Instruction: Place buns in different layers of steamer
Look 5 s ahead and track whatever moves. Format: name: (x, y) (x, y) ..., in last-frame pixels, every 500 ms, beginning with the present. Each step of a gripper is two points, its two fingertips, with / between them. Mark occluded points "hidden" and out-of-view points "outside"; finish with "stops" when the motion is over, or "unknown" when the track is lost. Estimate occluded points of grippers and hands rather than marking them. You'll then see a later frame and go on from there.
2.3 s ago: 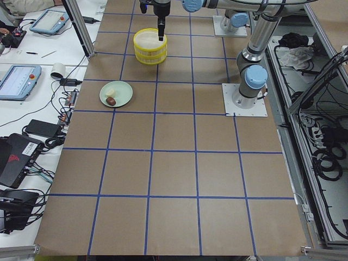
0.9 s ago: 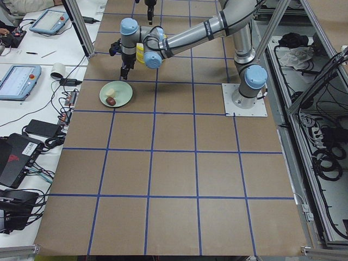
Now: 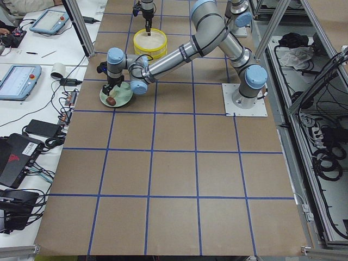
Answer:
pale yellow bun: (110, 92) (112, 92) (114, 84) (117, 73) (120, 61) (133, 47) (141, 42) (142, 45) (143, 47) hidden hidden
yellow steamer layer: (150, 42) (149, 35) (150, 28) (151, 21) (153, 14) (154, 12) (154, 11) (154, 11) (152, 15) (148, 24) (145, 33)
left gripper: (109, 95)/(104, 92) (108, 96)/(104, 92) (112, 86)/(108, 83) (116, 74)/(113, 71) (121, 62)/(118, 59) (134, 47)/(131, 45) (142, 42)/(139, 40) (142, 45)/(141, 42) (136, 55)/(135, 53) (122, 76)/(118, 73) (112, 92)/(108, 89)
right gripper: (149, 35)/(149, 33) (149, 26)/(149, 24) (150, 19)/(150, 17) (151, 12)/(151, 10) (152, 5)/(152, 3) outside outside outside outside (147, 18)/(147, 16) (148, 23)/(148, 21)

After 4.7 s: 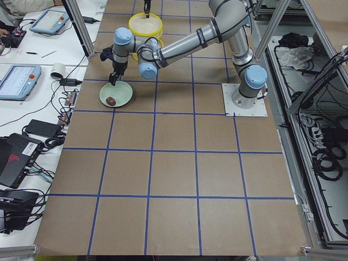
brown bun: (111, 101) (111, 101) (111, 101) (111, 101) (112, 100) (113, 96) (113, 85) (119, 72) (130, 56) (142, 39) (146, 38)
yellow steamer layer: (146, 28) (145, 37) (146, 40) stops
left gripper: (114, 86)/(110, 83) (110, 98)/(105, 95) (107, 100)/(102, 97) (107, 101)/(102, 98) (109, 101)/(104, 98) (111, 97)/(105, 93) (112, 86)/(106, 83) (117, 74)/(113, 70) (130, 58)/(127, 55) (142, 42)/(140, 39) (146, 38)/(145, 35)
right gripper: (147, 18)/(147, 16) (148, 28)/(148, 26) (149, 30)/(149, 28) (149, 31)/(149, 29) (150, 32)/(150, 30) (150, 28)/(150, 26) (150, 17)/(150, 14) (150, 10)/(150, 8) outside outside outside

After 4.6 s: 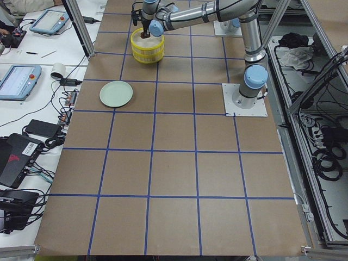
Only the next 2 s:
brown bun: (145, 35) (147, 39) (148, 41) stops
left gripper: (145, 38)/(144, 35) (146, 38)/(145, 35) (148, 39)/(147, 36) (149, 41)/(149, 38) (150, 44)/(150, 40)

